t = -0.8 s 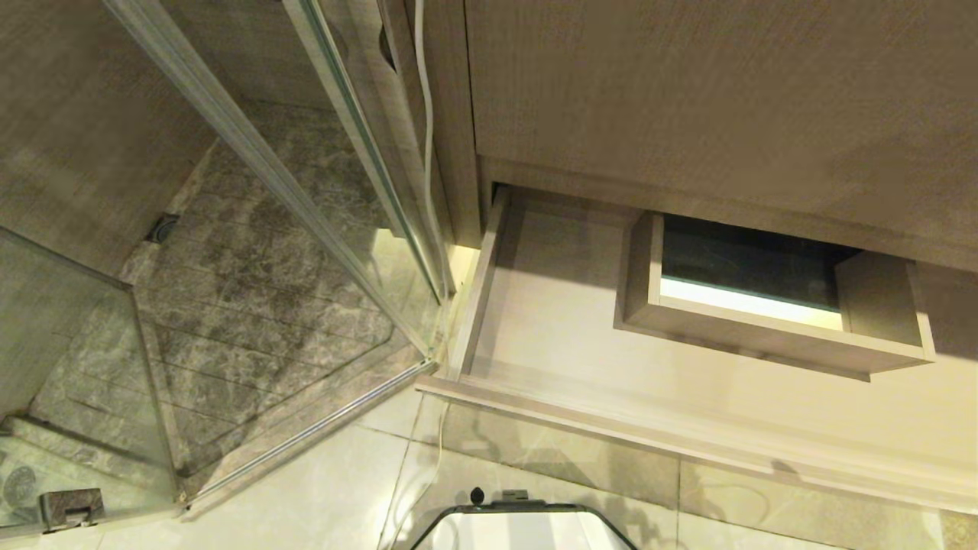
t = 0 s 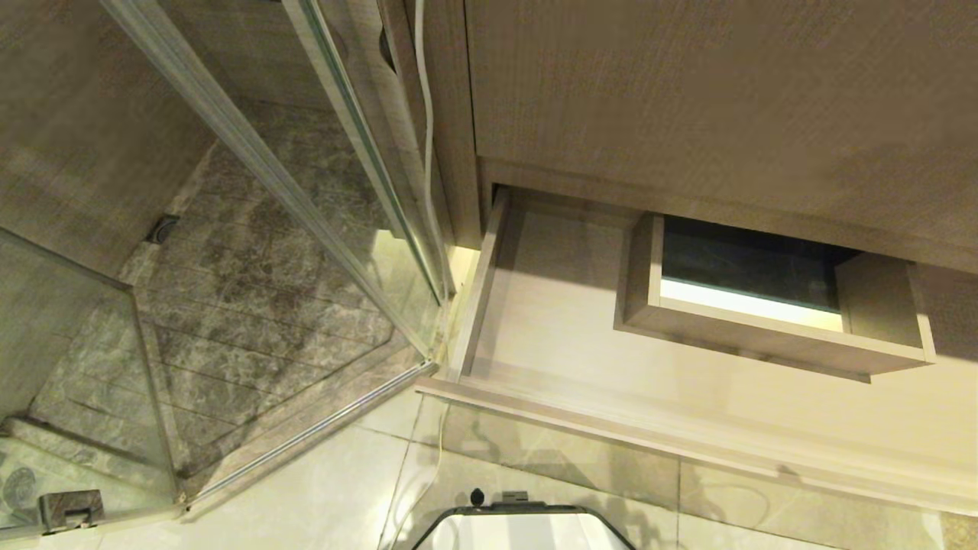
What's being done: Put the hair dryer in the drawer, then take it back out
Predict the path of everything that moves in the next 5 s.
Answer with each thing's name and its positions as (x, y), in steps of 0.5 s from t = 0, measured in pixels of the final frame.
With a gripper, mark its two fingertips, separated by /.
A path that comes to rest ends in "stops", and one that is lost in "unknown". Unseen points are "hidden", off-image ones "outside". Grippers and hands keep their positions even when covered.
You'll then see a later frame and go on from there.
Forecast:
wooden drawer: (730, 348) (730, 348) (730, 348) (730, 348) (730, 348) (730, 348) (730, 346) (730, 343) (729, 327) (725, 291) (718, 249)
robot's right gripper: outside outside outside outside outside outside outside outside (975, 491)/(976, 490) (921, 401)/(923, 401) (888, 306)/(890, 305)

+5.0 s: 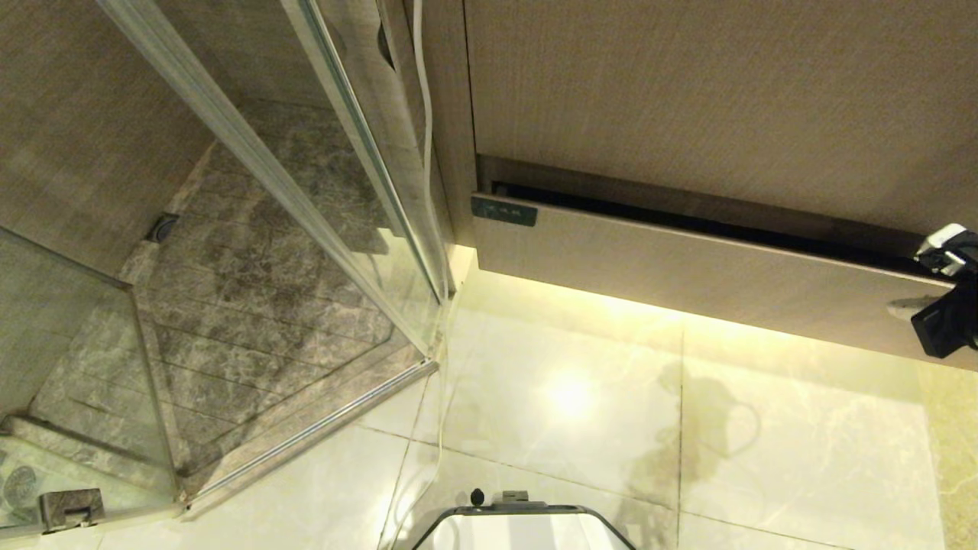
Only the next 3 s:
robot's right gripper: (888, 306)/(890, 305) (893, 303)/(895, 302) (920, 323)/(922, 322) (957, 400)/(959, 399) outside outside outside

